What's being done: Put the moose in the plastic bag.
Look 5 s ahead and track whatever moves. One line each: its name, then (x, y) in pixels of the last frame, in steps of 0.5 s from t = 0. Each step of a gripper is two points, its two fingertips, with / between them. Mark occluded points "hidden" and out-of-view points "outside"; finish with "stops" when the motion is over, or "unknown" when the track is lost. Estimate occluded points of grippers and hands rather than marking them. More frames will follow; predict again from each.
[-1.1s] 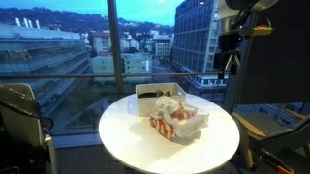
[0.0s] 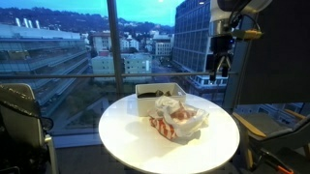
brown plush moose: (164, 98) (164, 98) (164, 98) (164, 98) (164, 98) (164, 98) (164, 98) (163, 98) (162, 93) (164, 81) (168, 79)
gripper: (224, 77)/(213, 81) (194, 82)/(184, 85) (174, 83)/(164, 86) (170, 83)/(160, 86) (174, 89)/(165, 91) (170, 97)/(161, 97) (167, 99)/(159, 101) (162, 98)/(159, 98) (158, 90)/(157, 90) (159, 74)/(158, 75) (165, 61)/(163, 61)

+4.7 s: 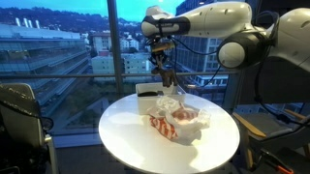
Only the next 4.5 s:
brown plush moose: (166, 76) (168, 80) (171, 83) (174, 88) (178, 97) (182, 107) (182, 114) stops
gripper: (161, 69)/(160, 69) (167, 59)/(166, 59) (167, 65)/(165, 65) (168, 76)/(167, 76) (173, 85)/(172, 85) (177, 96)/(176, 96) (183, 107)/(179, 107) (192, 106)/(181, 106) (187, 92)/(175, 91) (179, 76)/(167, 74)

